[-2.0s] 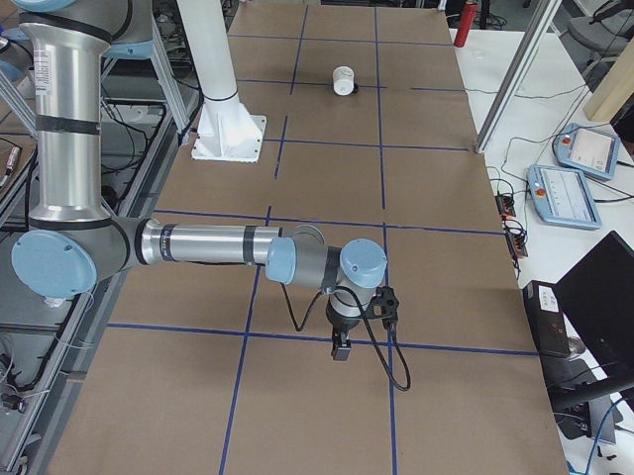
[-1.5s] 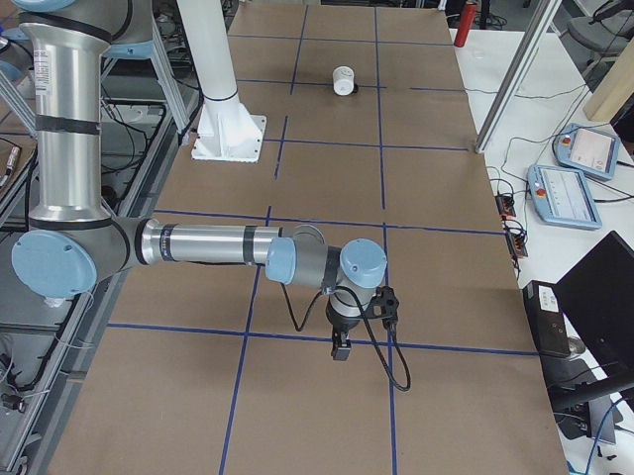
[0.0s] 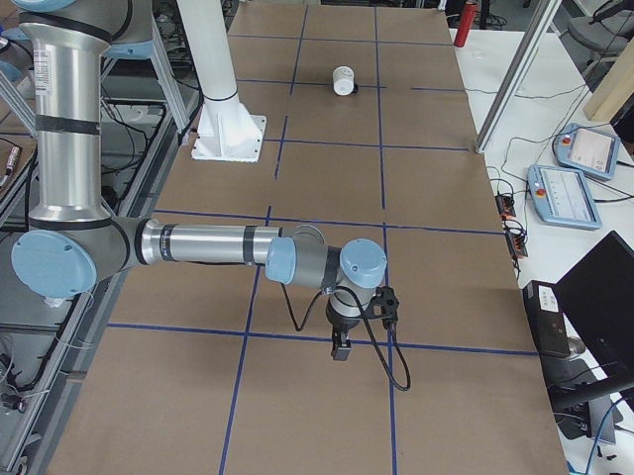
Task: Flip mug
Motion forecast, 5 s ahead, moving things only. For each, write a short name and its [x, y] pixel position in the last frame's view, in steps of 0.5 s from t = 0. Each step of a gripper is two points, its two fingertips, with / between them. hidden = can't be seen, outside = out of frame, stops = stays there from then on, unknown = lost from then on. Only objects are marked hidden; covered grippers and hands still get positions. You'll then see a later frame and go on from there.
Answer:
white mug: [344, 81] [344, 81] [344, 81] [344, 81] [344, 81] [344, 81] [343, 81] [342, 80] [343, 81] [354, 92] [349, 104]
robot's left gripper: outside [377, 3]/[372, 9] [364, 28]/[361, 29] [352, 46]/[350, 42] [348, 69]/[346, 64] [342, 80]/[342, 74] [342, 81]/[342, 77] [341, 77]/[341, 77] [344, 80]/[344, 80] [357, 94]/[357, 94] [360, 101]/[360, 101]

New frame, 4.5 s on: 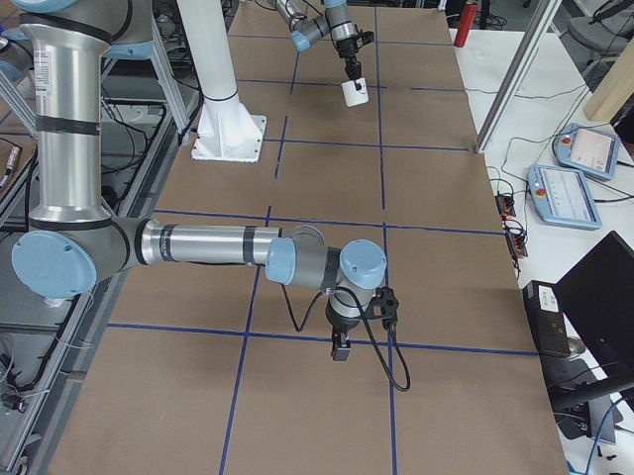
white mug: [355, 92] [349, 103] [343, 115] [338, 126] [333, 128] [329, 131] stops
robot's left gripper: [357, 93]/[357, 93] [360, 101]/[360, 101] [354, 121]/[355, 122] [341, 133]/[342, 133] [334, 136]/[334, 137] [332, 138]/[332, 139] [330, 139]/[330, 140] [328, 140]/[328, 141] [325, 125]/[330, 136] [337, 89]/[339, 100] [366, 54]/[363, 61]

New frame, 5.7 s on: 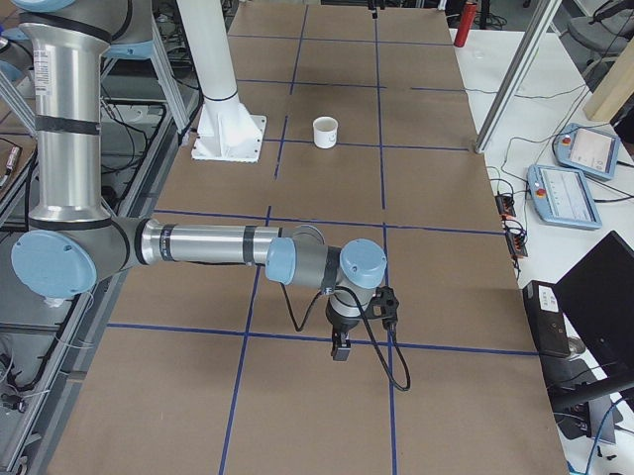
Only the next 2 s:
robot's left gripper: [380, 13]/[372, 21] outside/[366, 3] outside/[358, 0] outside/[356, 0] outside/[353, 0]

